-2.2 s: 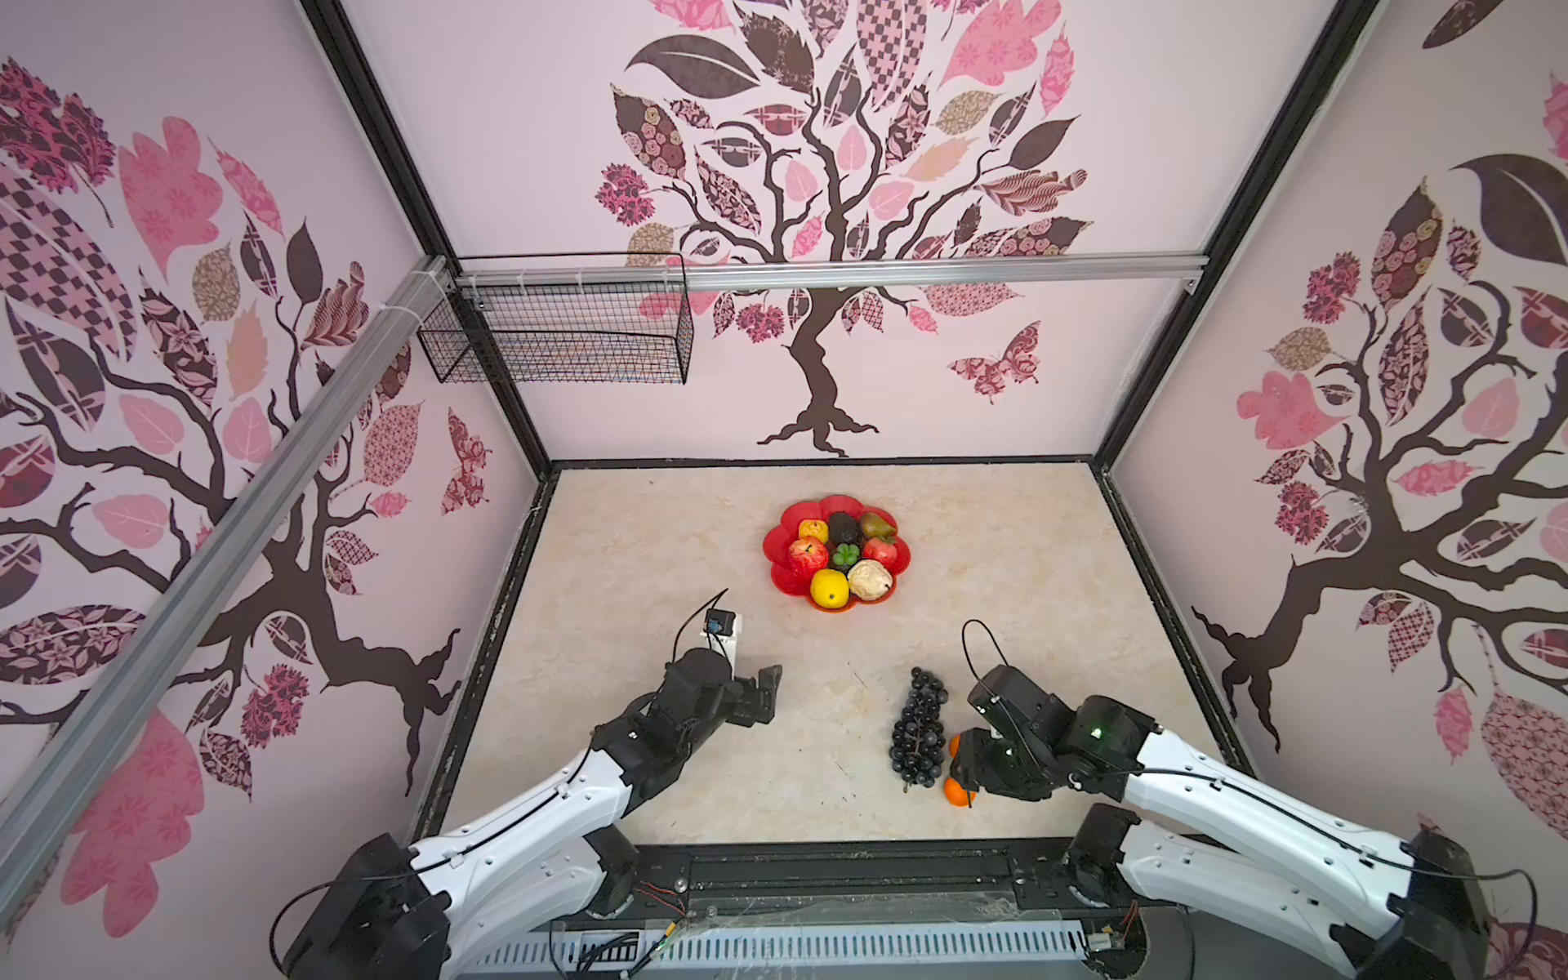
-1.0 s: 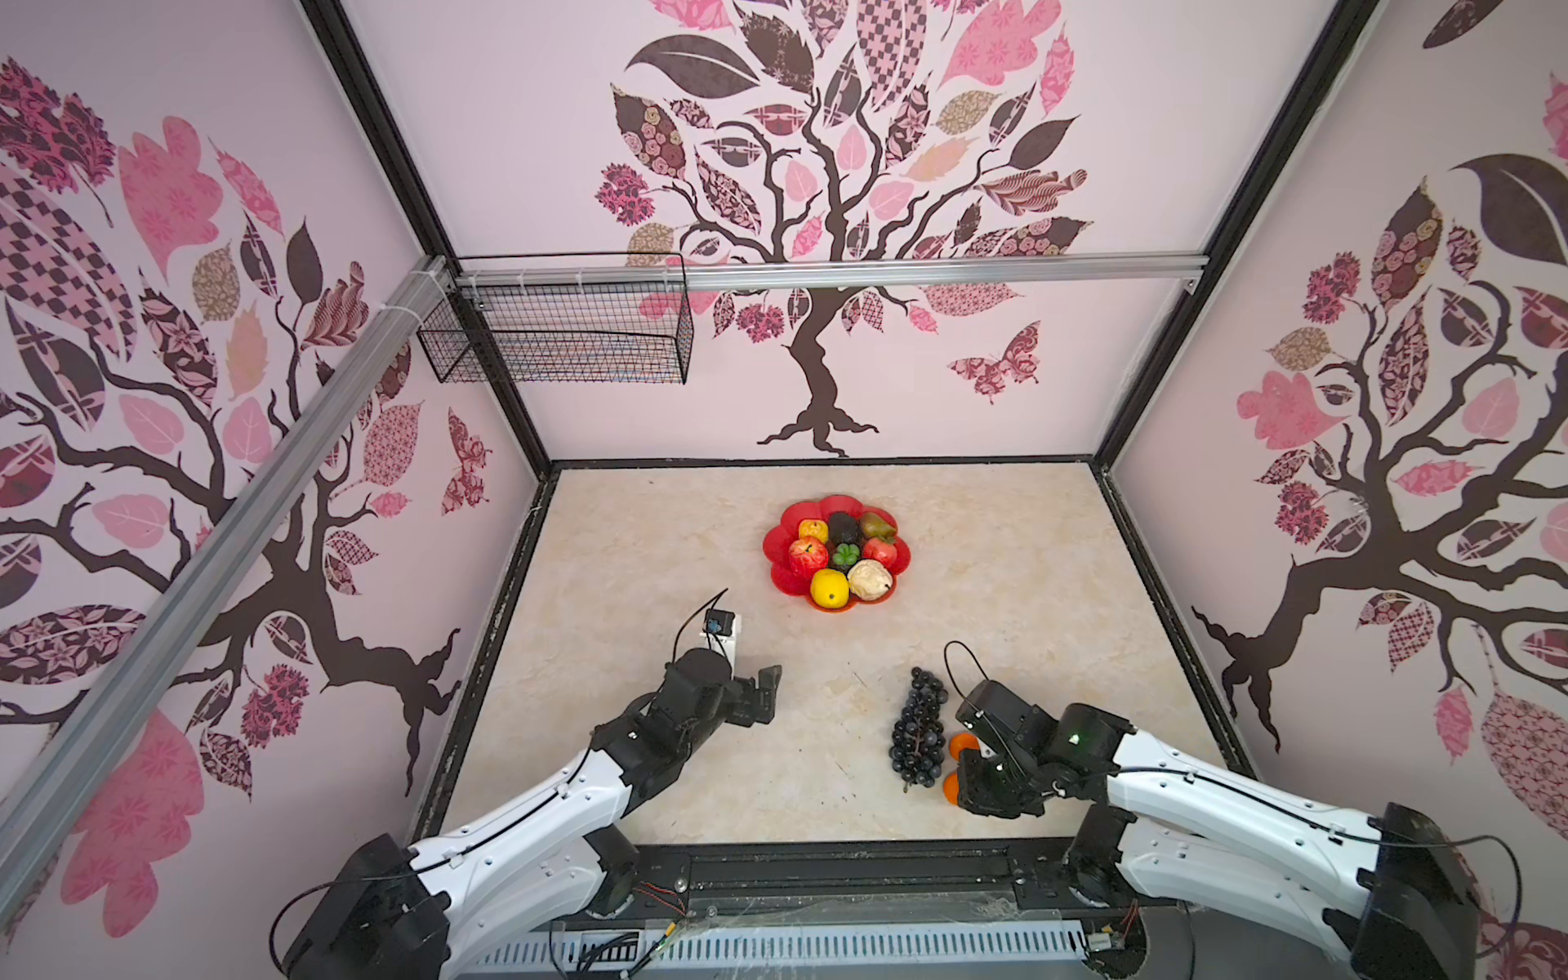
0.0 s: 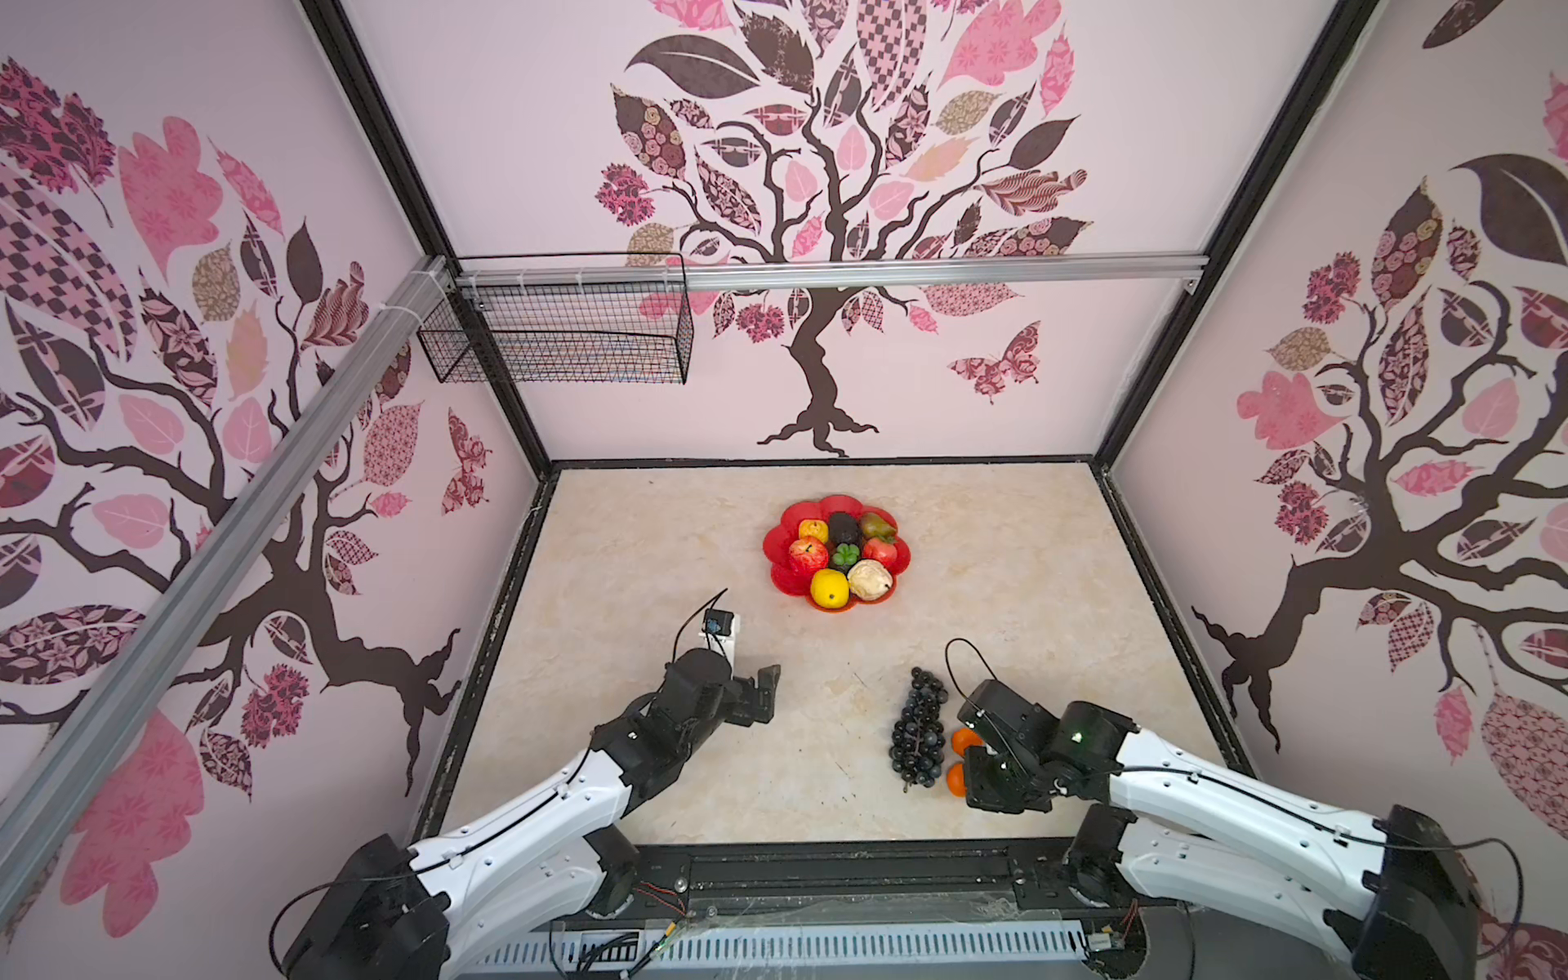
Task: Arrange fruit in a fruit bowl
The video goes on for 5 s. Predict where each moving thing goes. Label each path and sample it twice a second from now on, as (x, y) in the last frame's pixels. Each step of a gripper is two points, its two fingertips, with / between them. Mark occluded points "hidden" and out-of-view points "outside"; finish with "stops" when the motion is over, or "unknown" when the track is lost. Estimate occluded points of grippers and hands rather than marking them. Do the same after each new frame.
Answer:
pair of small oranges: (963, 762) (969, 735) (949, 638) (878, 559) (819, 538) (795, 546) (786, 558) stops
robot's left gripper: (722, 657)/(777, 668) (717, 652)/(773, 662) (696, 639)/(754, 644) (675, 637)/(736, 637) (651, 641)/(714, 635) (650, 643)/(713, 637) (650, 643)/(713, 637) (650, 644)/(713, 638) (650, 644)/(713, 638) (656, 645)/(719, 640) (683, 652)/(744, 653)
robot's right gripper: (971, 797)/(975, 797) (976, 744)/(980, 745) (962, 665)/(967, 665) (888, 582)/(892, 581) (829, 563)/(832, 562) (810, 566)/(813, 564) (802, 577)/(805, 576) (802, 579)/(806, 576) (800, 582)/(810, 576) (795, 585)/(816, 573) (853, 577)/(886, 562)

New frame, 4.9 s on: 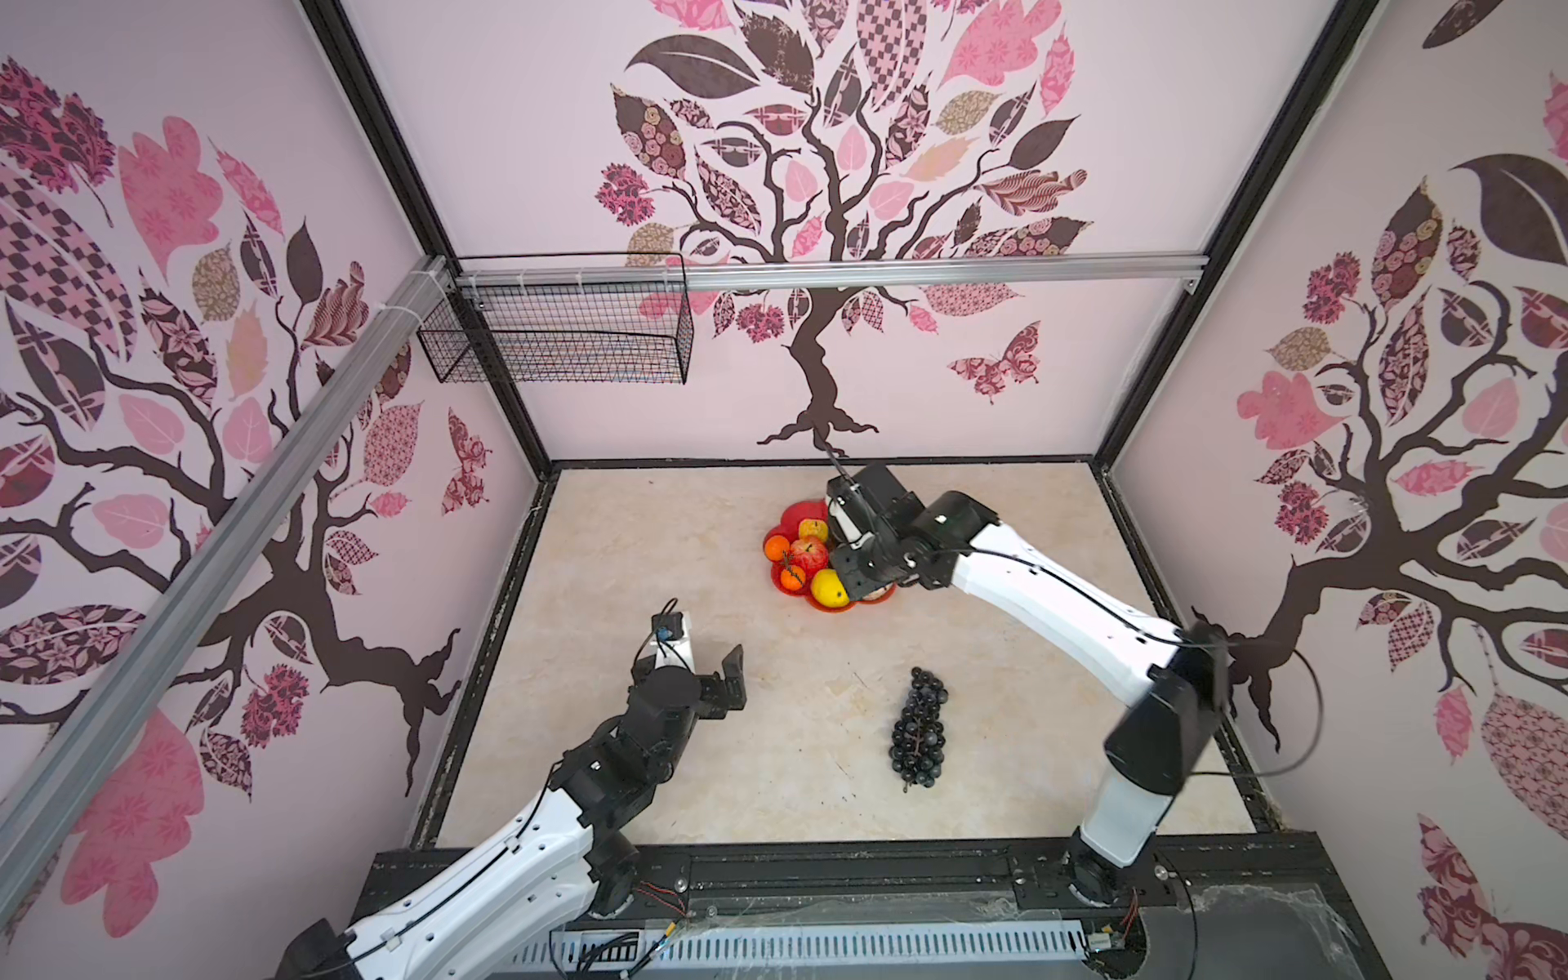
bunch of dark grapes: (919, 730) (919, 730) (919, 730) (919, 730) (919, 730) (919, 730) (919, 730) (917, 729) (916, 720) (916, 715) (920, 694)
robot's left gripper: (678, 649)/(739, 648) (747, 661)/(805, 672) (857, 715)/(916, 747) (874, 718)/(934, 744) (776, 672)/(837, 680) (697, 667)/(757, 668) stops
robot's right gripper: (839, 575)/(870, 560) (945, 623)/(998, 613) (968, 661)/(1020, 672) (981, 660)/(1032, 678) (931, 717)/(977, 726) (926, 787)/(948, 790) (910, 808)/(924, 809) (904, 794)/(915, 795) (915, 775)/(924, 776) (909, 774)/(926, 776) (937, 737)/(954, 738)

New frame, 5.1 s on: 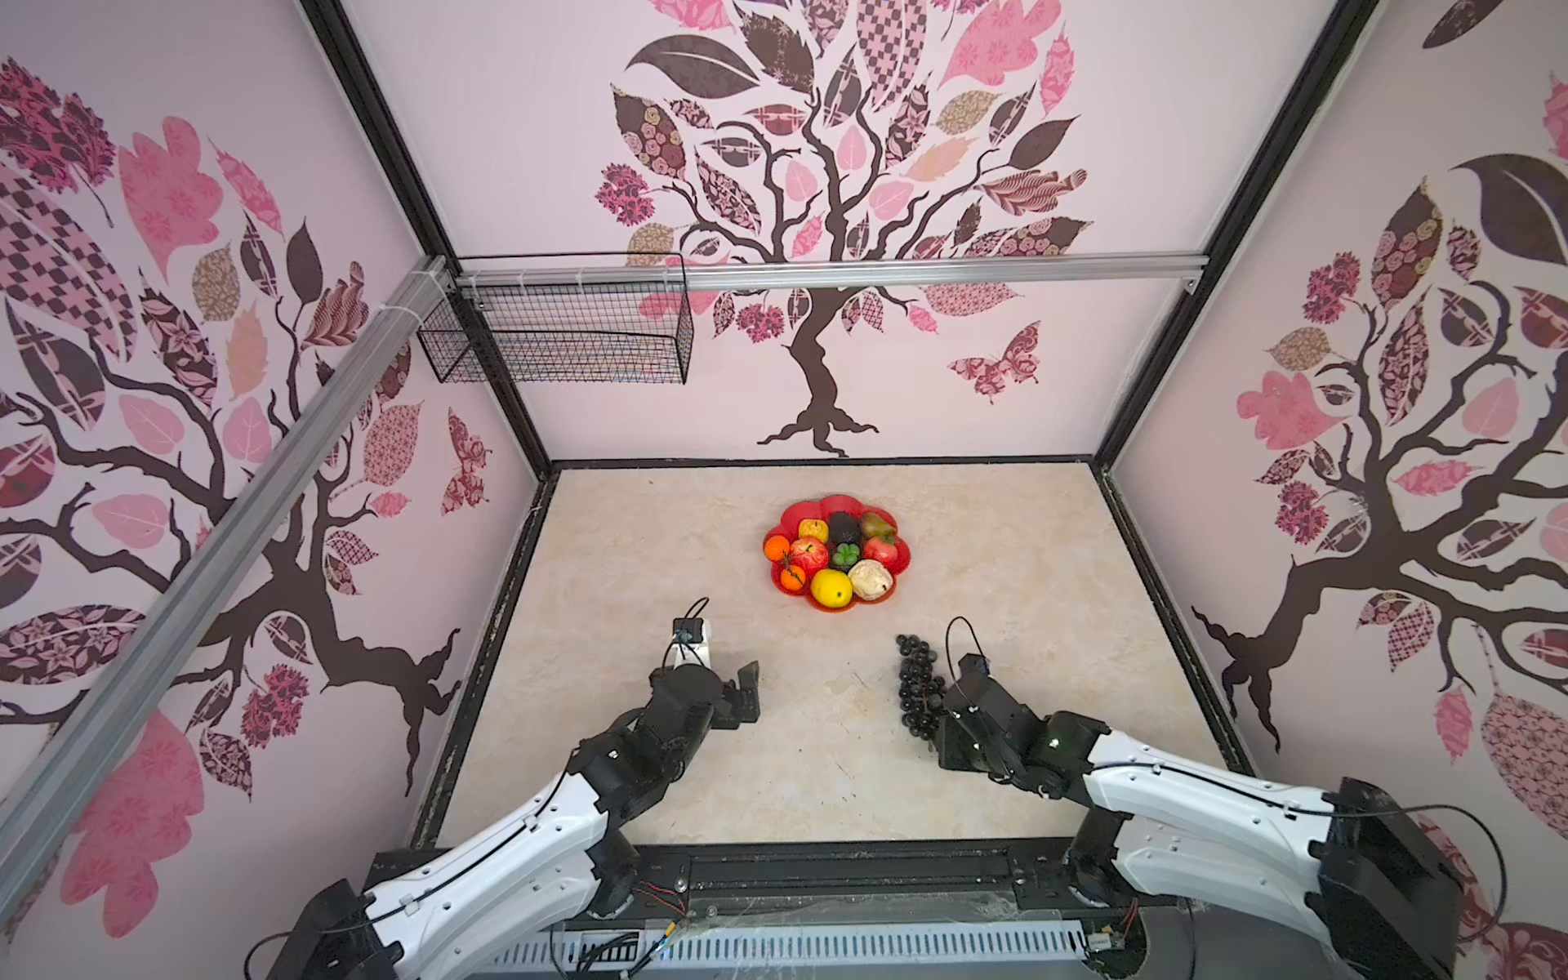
bunch of dark grapes: (921, 688) (924, 691) (924, 691) (924, 686) (928, 677) (935, 669) (940, 657) (943, 637) (933, 576) (889, 510) (837, 476)
robot's right gripper: (933, 738)/(948, 740) (928, 762)/(938, 763) (916, 751)/(929, 753) (915, 734)/(925, 735) (925, 725)/(928, 726) (951, 710)/(953, 710) (949, 662)/(951, 662) (949, 622)/(952, 621) (935, 562)/(939, 562) (890, 493)/(893, 492) (831, 456)/(833, 455)

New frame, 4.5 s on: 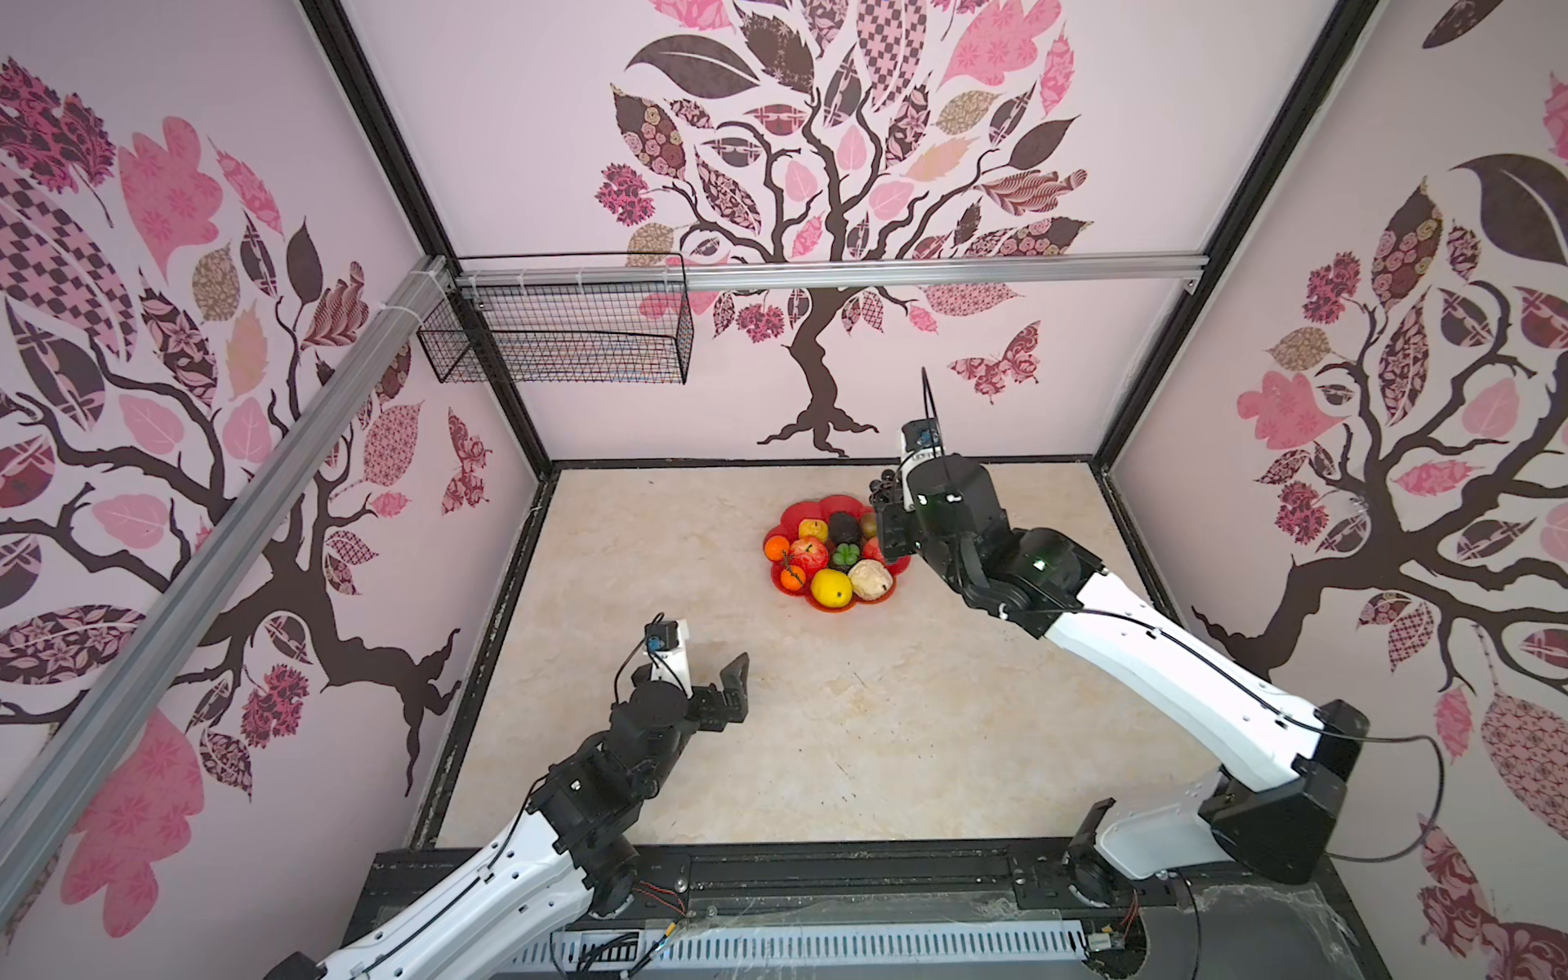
bunch of dark grapes: (889, 510) (837, 476) (789, 457) (787, 476) (787, 492) (787, 487) (790, 490) (796, 493) (805, 488) stops
robot's right gripper: (890, 493)/(893, 492) (831, 456)/(833, 455) (791, 436)/(793, 435) (785, 457)/(787, 457) (784, 480)/(787, 479) (784, 469)/(786, 468) (785, 464)/(787, 463) (795, 473)/(797, 472) (803, 470)/(805, 469) (805, 477)/(807, 476) (822, 471)/(824, 471)

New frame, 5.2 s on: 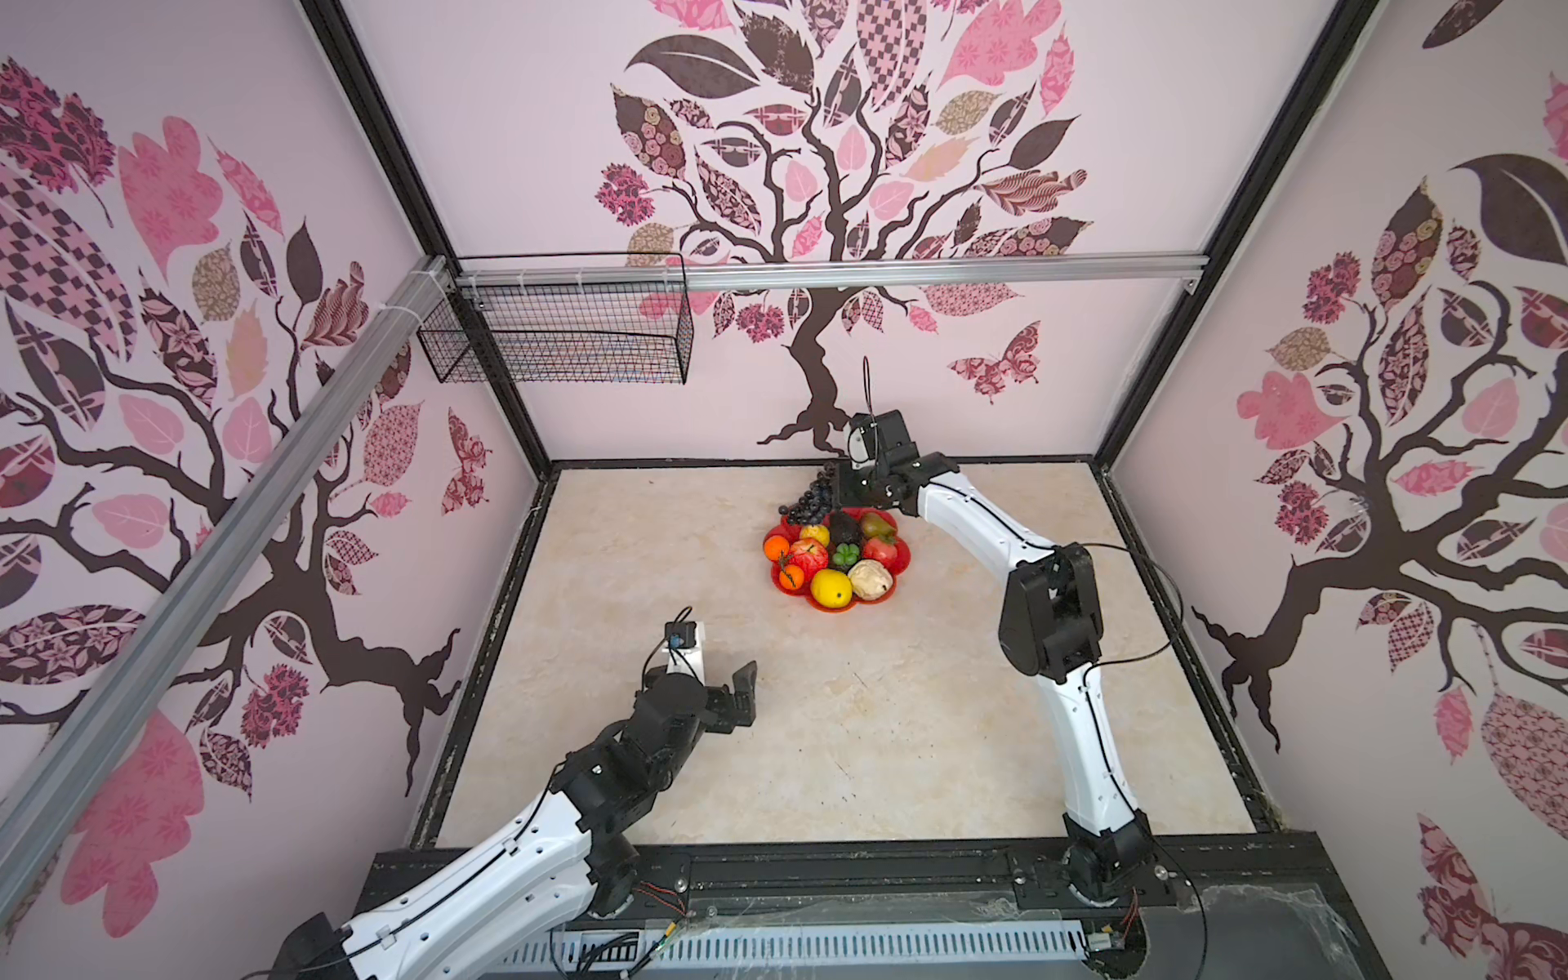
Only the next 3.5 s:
robot's left gripper: (693, 661)/(753, 664) (693, 661)/(753, 664) (694, 661)/(754, 665) (694, 662)/(754, 666) (694, 661)/(754, 666) (685, 648)/(746, 650) (637, 603)/(705, 588) (572, 603)/(633, 579)
robot's right gripper: (832, 489)/(834, 489) (837, 502)/(840, 503) (845, 515)/(848, 515) (841, 512)/(852, 513) (838, 499)/(861, 501) (879, 497)/(924, 498) (958, 553)/(1024, 552) (999, 587)/(1065, 593)

